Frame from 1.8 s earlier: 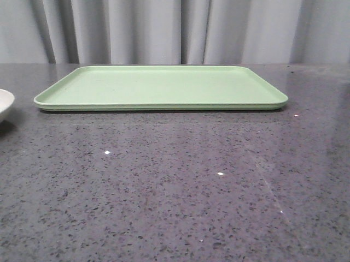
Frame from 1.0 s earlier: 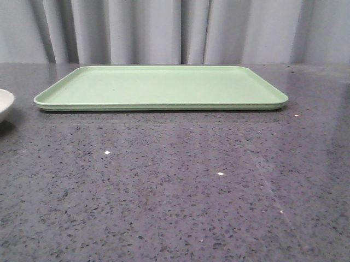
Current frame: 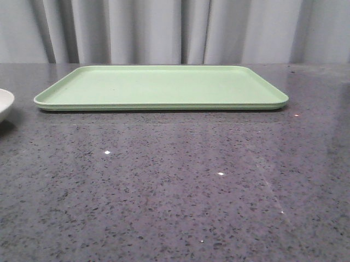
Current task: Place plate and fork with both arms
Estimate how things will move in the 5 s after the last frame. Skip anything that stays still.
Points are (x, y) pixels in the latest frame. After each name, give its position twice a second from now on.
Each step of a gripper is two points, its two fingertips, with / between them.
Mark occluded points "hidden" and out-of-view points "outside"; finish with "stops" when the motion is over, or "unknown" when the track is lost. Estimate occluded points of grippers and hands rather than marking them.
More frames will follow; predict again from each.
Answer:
pale pink plate: (5, 105) (5, 105) (5, 105) (5, 105) (5, 105) (5, 105) (5, 105) (6, 104) (7, 105) (12, 102) (45, 43)

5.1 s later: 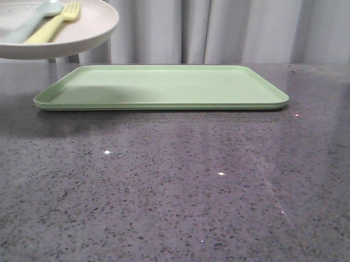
pale pink plate: (54, 28) (143, 26) (157, 56) (159, 70) (158, 78) (159, 81) stops
yellow fork: (53, 25) (160, 25) (171, 55) (171, 70) (171, 76) (172, 79) stops
light blue spoon: (32, 22) (143, 23) (156, 53) (157, 68) (157, 75) (158, 79) stops
robot's left gripper: outside (80, 20)/(82, 19) (108, 52)/(109, 51) (104, 67)/(105, 66) (99, 70)/(111, 63) (78, 37)/(96, 30) (5, 13)/(28, 6) outside outside stops
robot's right gripper: outside outside outside outside outside outside outside outside outside (175, 45)/(203, 48) (167, 76)/(194, 79)

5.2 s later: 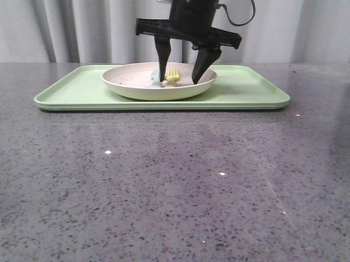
yellow fork: (172, 79) (176, 79) (180, 75) (183, 57) (241, 23) (240, 46) (235, 65) (236, 71) (239, 77) (243, 82) (243, 83)
robot's right gripper: (166, 76)/(192, 80) (167, 81)/(191, 84) (176, 84)/(181, 84) (181, 60)/(185, 60) (238, 27)/(243, 27) (238, 51)/(242, 52) (231, 70)/(236, 70) (230, 70)/(237, 70) (227, 65)/(240, 66) (241, 12)/(246, 12) outside

